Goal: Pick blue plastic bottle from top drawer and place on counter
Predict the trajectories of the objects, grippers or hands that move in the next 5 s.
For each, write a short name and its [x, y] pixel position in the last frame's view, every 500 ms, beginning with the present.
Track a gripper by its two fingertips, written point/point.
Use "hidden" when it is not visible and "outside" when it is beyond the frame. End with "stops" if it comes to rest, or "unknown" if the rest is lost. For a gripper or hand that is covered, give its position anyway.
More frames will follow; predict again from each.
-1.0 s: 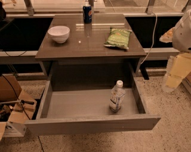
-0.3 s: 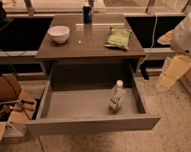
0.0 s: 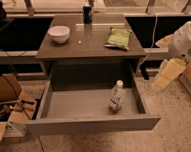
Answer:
clear plastic bottle with white cap: [117, 97] [117, 97] [117, 97] [117, 97] [117, 97] [117, 97] [117, 97] [118, 93] [120, 87] [127, 74] [133, 62]
robot gripper with yellow fingers: [155, 88]/[156, 44] [152, 91]/[155, 50] [151, 90]/[154, 50] [134, 95]/[142, 60] [122, 99]/[132, 70] [113, 101]/[124, 77] [108, 101]/[118, 83] [110, 93]/[117, 83] [113, 84]/[119, 77] [119, 71]/[125, 64] [125, 59]/[131, 51]

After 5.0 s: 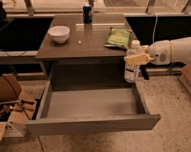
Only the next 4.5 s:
clear plastic bottle with white cap: [133, 62] [130, 52] [127, 43] [123, 35] [117, 29] [107, 29] [100, 29] [95, 28] [93, 28] [91, 28]
robot gripper with yellow fingers: [125, 59]/[131, 51] [122, 50]/[128, 42] [119, 40]/[126, 33] [116, 31]/[122, 26] [110, 25]/[116, 20] [100, 24]/[107, 20] [93, 24]/[99, 20] [88, 23]/[93, 19] [86, 23]/[92, 19] [82, 23]/[90, 18]

